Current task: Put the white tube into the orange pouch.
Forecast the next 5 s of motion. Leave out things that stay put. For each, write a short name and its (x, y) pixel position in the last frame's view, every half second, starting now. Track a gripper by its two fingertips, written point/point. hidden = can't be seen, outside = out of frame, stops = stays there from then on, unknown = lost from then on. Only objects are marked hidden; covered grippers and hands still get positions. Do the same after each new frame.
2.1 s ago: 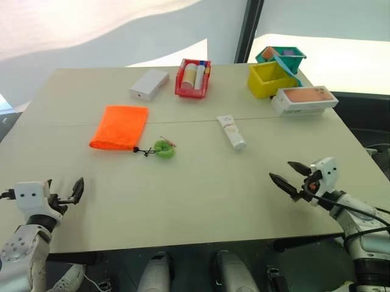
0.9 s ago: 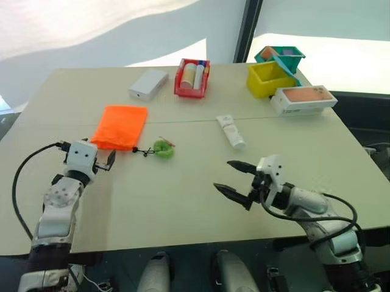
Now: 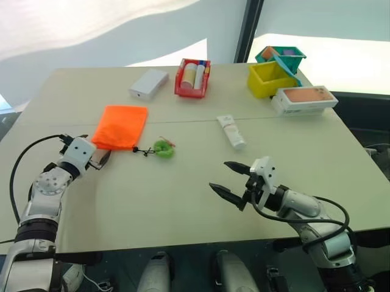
orange drawstring pouch: (120, 128) (120, 128) (122, 133) (124, 139) (129, 148) (127, 155) (126, 159) (124, 159) (123, 157) (125, 157) (127, 158)
white tube: (232, 132) (232, 132) (232, 132) (232, 132) (231, 132) (231, 132) (228, 133) (200, 159) (164, 186) (151, 177) (145, 167)
left gripper: (88, 135)/(111, 150) (89, 136)/(103, 144) (108, 143)/(116, 147) (122, 148)/(132, 150) (133, 160)/(139, 160) (129, 168)/(134, 169) (125, 175)/(128, 176) (115, 171)/(118, 172) (114, 163)/(116, 164) (124, 164)/(126, 165) (136, 170)/(139, 172)
right gripper: (209, 183)/(224, 162) (209, 182)/(225, 161) (209, 180)/(224, 160) (208, 179)/(223, 158) (214, 165)/(229, 150) (221, 151)/(236, 142) (225, 141)/(240, 137) (206, 172)/(218, 161) (176, 201)/(186, 184) (161, 191)/(171, 175) (150, 177)/(160, 164)

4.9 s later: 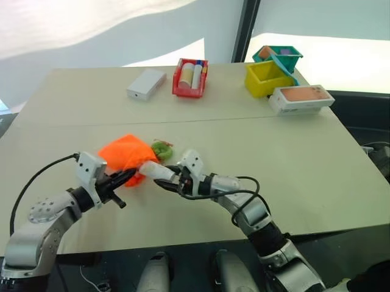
orange drawstring pouch: (127, 158) (126, 160) (121, 167) (112, 170) (112, 169) (112, 168) (111, 169) (109, 170) (108, 171) (114, 172) (124, 173)
white tube: (145, 167) hidden (131, 172) (117, 180) (117, 178) (116, 176) (116, 175) (114, 177) (113, 178) hidden hidden
green drawstring ring: (161, 150) (159, 150) (156, 152) (153, 156) (153, 157) (153, 158) (151, 159) (149, 160) (148, 159) (159, 151) (173, 145)
left gripper: (135, 169)/(137, 170) (140, 176)/(142, 178) (126, 180)/(128, 182) (100, 187)/(102, 188) (105, 186)/(107, 188) (111, 185)/(113, 187) (110, 188)/(114, 191) (94, 189)/(107, 197) (98, 182)/(112, 190) (117, 171)/(127, 183) (143, 158)/(147, 173)
right gripper: (154, 180)/(163, 166) (138, 170)/(148, 157) (144, 178)/(153, 157) (157, 176)/(168, 155) (146, 178)/(154, 164) (134, 180)/(139, 172) (132, 178)/(136, 173) (145, 172)/(151, 156) (152, 165)/(155, 157) (167, 157)/(168, 153) (181, 151)/(183, 148)

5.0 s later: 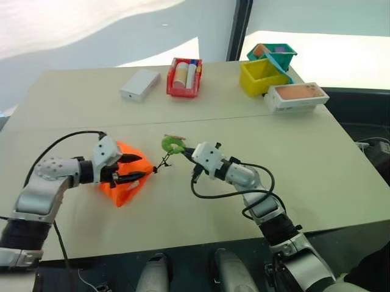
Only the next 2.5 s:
left gripper: (143, 158)/(147, 173) (152, 160)/(156, 176) (157, 162)/(162, 177) (159, 165)/(163, 176) (161, 169)/(163, 175) (159, 172)/(160, 176)

